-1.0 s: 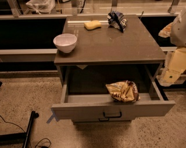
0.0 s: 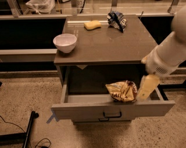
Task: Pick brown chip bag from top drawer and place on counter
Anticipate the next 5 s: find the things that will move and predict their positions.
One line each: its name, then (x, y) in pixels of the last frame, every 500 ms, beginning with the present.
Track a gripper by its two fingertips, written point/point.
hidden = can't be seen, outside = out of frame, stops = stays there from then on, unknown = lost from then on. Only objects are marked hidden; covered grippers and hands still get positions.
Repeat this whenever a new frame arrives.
brown chip bag: (123, 92) (123, 92) (123, 92) (121, 91) (117, 86) (110, 75) (98, 55) (101, 35) (99, 27) (108, 19) (117, 10)
robot gripper: (140, 99)/(142, 61) (128, 111)/(133, 76) (125, 109)/(127, 86) (123, 101)/(122, 91) (120, 92)/(118, 83) (114, 78)/(113, 71) (105, 55)/(103, 48) (107, 36)/(105, 28) (106, 27)/(104, 20) (114, 19)/(112, 13) (122, 11)/(120, 6)

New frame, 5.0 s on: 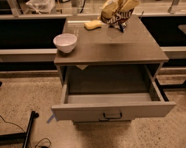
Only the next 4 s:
brown chip bag: (117, 10) (121, 15) (125, 20) (128, 24) (127, 29) (126, 33) (129, 37) (132, 40) (133, 41)
robot gripper: (122, 11)/(120, 6) (126, 16)/(125, 11) (131, 21)/(129, 16) (134, 26)/(132, 21) (133, 31)/(132, 24) (133, 35)/(131, 27) (143, 36)/(141, 31) (155, 35)/(153, 32) (159, 34)/(157, 32)

